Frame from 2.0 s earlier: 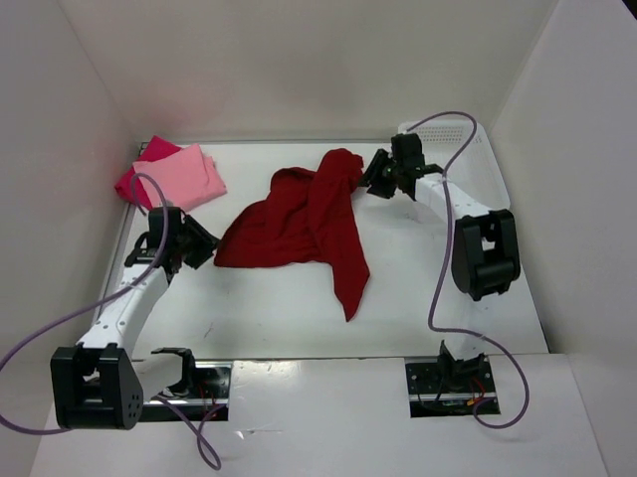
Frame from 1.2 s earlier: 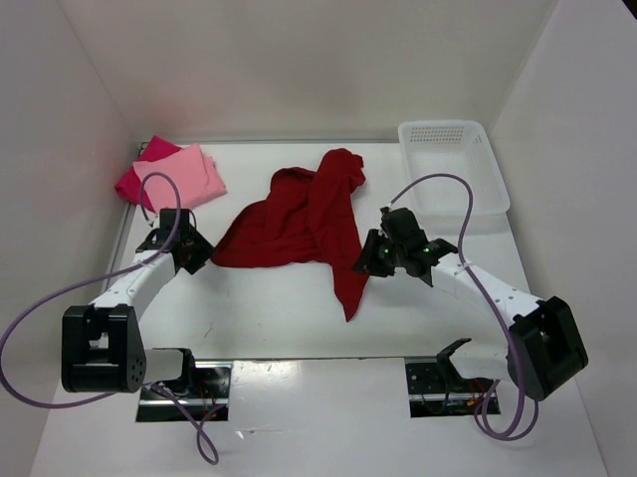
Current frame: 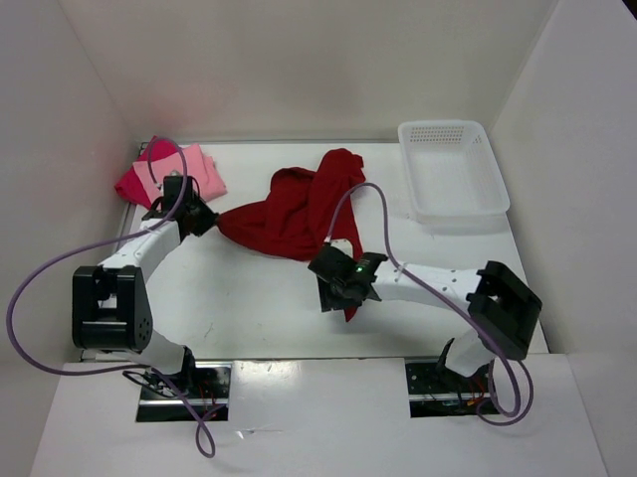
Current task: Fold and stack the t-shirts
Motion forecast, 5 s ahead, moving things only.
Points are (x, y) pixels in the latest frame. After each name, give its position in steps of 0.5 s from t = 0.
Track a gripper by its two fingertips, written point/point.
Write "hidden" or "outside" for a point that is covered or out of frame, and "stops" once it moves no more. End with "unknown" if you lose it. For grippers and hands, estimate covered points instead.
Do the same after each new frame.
dark red t-shirt: (307, 220) (304, 199) (301, 178) (299, 161) (300, 189) (295, 175) (291, 158) (299, 204) stops
robot's left gripper: (216, 220)/(216, 220) (224, 226)/(224, 226) (225, 224)/(225, 224) (163, 106)/(163, 106) (144, 100)/(144, 100) (158, 92)/(158, 92) (164, 148)/(164, 148) (194, 246)/(194, 246) (193, 236)/(193, 236) (205, 233)/(205, 233) (193, 194)/(193, 194)
robot's right gripper: (326, 307)/(342, 304) (343, 303)/(355, 300) (342, 289)/(342, 289) (400, 109)/(400, 109) (415, 80)/(415, 80) (395, 39)/(395, 39) (393, 169)/(393, 169) (387, 261)/(394, 267) (365, 296)/(379, 303) (368, 282)/(380, 288) (351, 270)/(351, 270)

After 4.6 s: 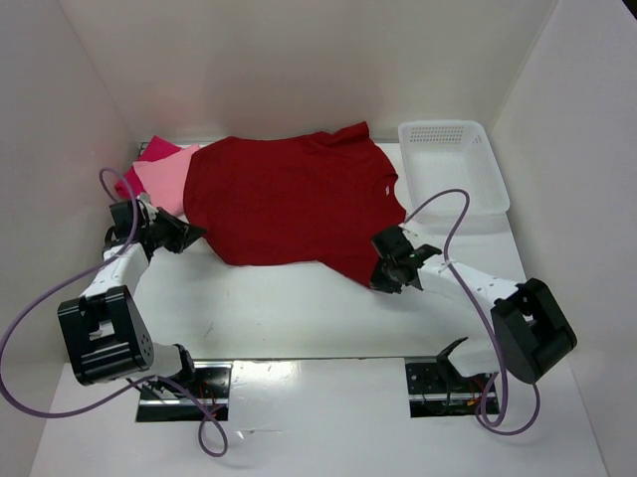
dark red t-shirt: (300, 204) (301, 209) (303, 214) (304, 211) (304, 209) (303, 209) (302, 209) (305, 215) (313, 225) (311, 222) (309, 213)
robot's left gripper: (205, 230)/(205, 230) (188, 180)/(188, 180) (198, 191)/(198, 191) (208, 197)/(208, 197) (208, 201)/(208, 201) (209, 203)/(209, 203) (211, 209)/(211, 209) (199, 228)/(199, 228) (186, 240)/(186, 240) (194, 237)/(194, 237) (194, 223)/(194, 223)
robot's right gripper: (374, 287)/(374, 287) (348, 276)/(359, 282) (358, 296)/(374, 305) (374, 242)/(380, 246) (390, 269)/(397, 274) (384, 283)/(391, 289) (385, 284)/(385, 284) (394, 290)/(394, 290) (406, 303)/(406, 303) (397, 251)/(397, 251) (396, 206)/(396, 206)

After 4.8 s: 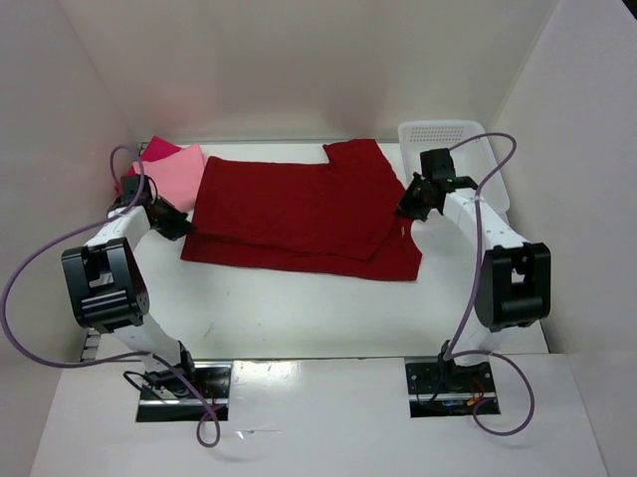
dark red t-shirt: (309, 214) (309, 212) (309, 210) (309, 209) (309, 209) (308, 210) (305, 220) (304, 237) stops
robot's left gripper: (195, 227)/(195, 227) (194, 216)/(194, 216) (192, 221)/(197, 212) (181, 259)/(183, 253) (185, 256)/(186, 251) (186, 253)/(186, 253) (174, 267)/(174, 267) (179, 292)/(181, 281) (210, 247)/(210, 247) (292, 278)/(292, 278) (289, 278)/(289, 278)
robot's right gripper: (397, 213)/(397, 213) (397, 197)/(397, 197) (394, 192)/(400, 196) (401, 257)/(402, 258) (402, 263)/(410, 270) (408, 264)/(408, 264) (416, 267)/(416, 267) (417, 262)/(426, 272) (394, 265)/(394, 265) (376, 272)/(376, 272) (368, 269)/(368, 269)

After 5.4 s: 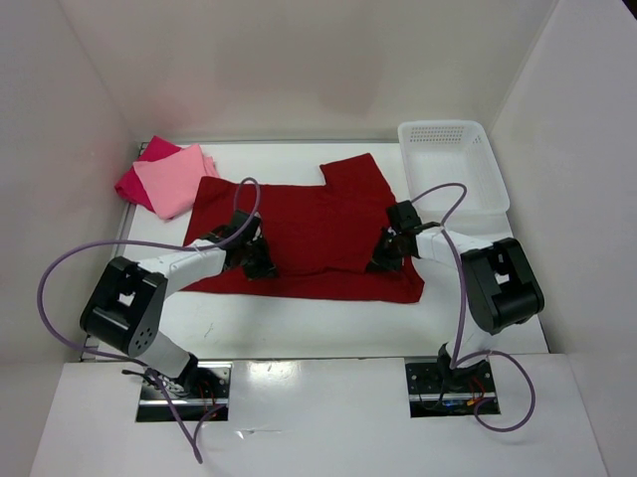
dark red t-shirt: (306, 240) (306, 240) (305, 240) (305, 240) (305, 240) (305, 240) (305, 240) (305, 241) (306, 246) (306, 258) (306, 258)
robot's left gripper: (278, 275)/(278, 275) (271, 272)/(271, 272) (269, 263)/(269, 263) (270, 265)/(270, 265) (270, 267)/(270, 267) (271, 267)/(271, 267) (274, 270)/(274, 270) (276, 284)/(276, 284) (277, 299)/(277, 299) (261, 329)/(261, 329) (228, 205)/(228, 205)
robot's right gripper: (367, 269)/(367, 269) (341, 220)/(341, 220) (358, 245)/(363, 247) (362, 266)/(370, 270) (359, 265)/(359, 265) (335, 236)/(335, 236) (334, 235)/(337, 236) (336, 276)/(336, 276) (342, 288)/(342, 288) (352, 315)/(352, 315) (340, 261)/(340, 261)

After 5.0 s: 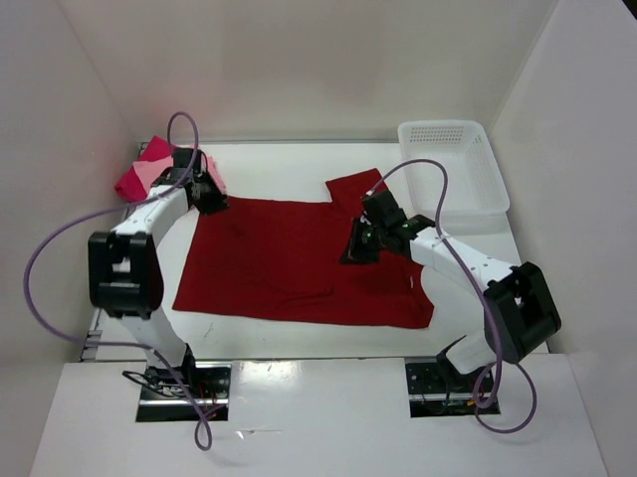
robot's left gripper: (228, 205)/(228, 205) (201, 183)/(206, 180) (202, 194)/(208, 191) (205, 191)/(205, 191) (208, 191)/(208, 191) (210, 185)/(210, 185) (214, 186)/(214, 186) (216, 186)/(216, 186) (216, 186)/(216, 186) (216, 185)/(216, 185) (207, 186)/(207, 186)
robot's right gripper: (340, 261)/(340, 261) (340, 264)/(340, 264) (337, 263)/(337, 263) (333, 237)/(342, 240) (363, 182)/(373, 186) (365, 165)/(377, 168) (370, 167)/(381, 169) (373, 166)/(379, 168) (370, 166)/(377, 168) (375, 168)/(375, 168) (383, 174)/(383, 174)

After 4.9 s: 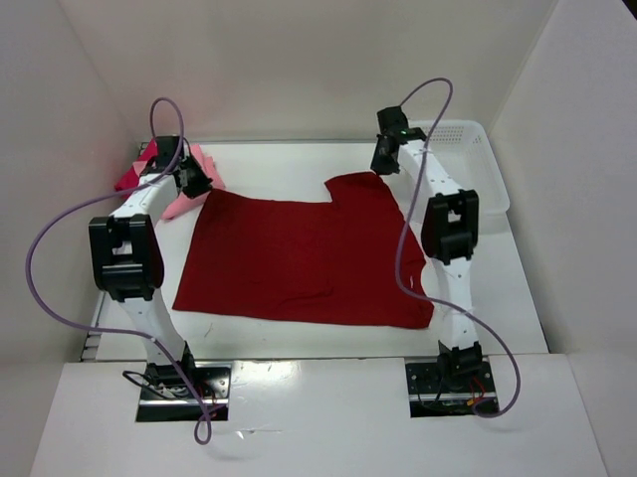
dark red t-shirt: (306, 258) (302, 263) (299, 270) (301, 277) stops
robot's left gripper: (211, 187)/(211, 187) (198, 206)/(198, 206) (187, 201)/(187, 201) (182, 236)/(183, 235) (209, 226)/(214, 222) (251, 255)/(256, 252) (254, 254)/(258, 252) (256, 256)/(260, 254) (256, 256)/(260, 253) (256, 254)/(260, 252) (253, 245)/(257, 242)
robot's right gripper: (379, 173)/(379, 173) (396, 220)/(396, 220) (406, 235)/(406, 235) (402, 275)/(402, 275) (382, 285)/(382, 285) (332, 298)/(336, 297) (336, 292)/(341, 291) (341, 287)/(349, 286) (344, 290)/(350, 289) (342, 285)/(342, 285) (325, 299)/(333, 297)

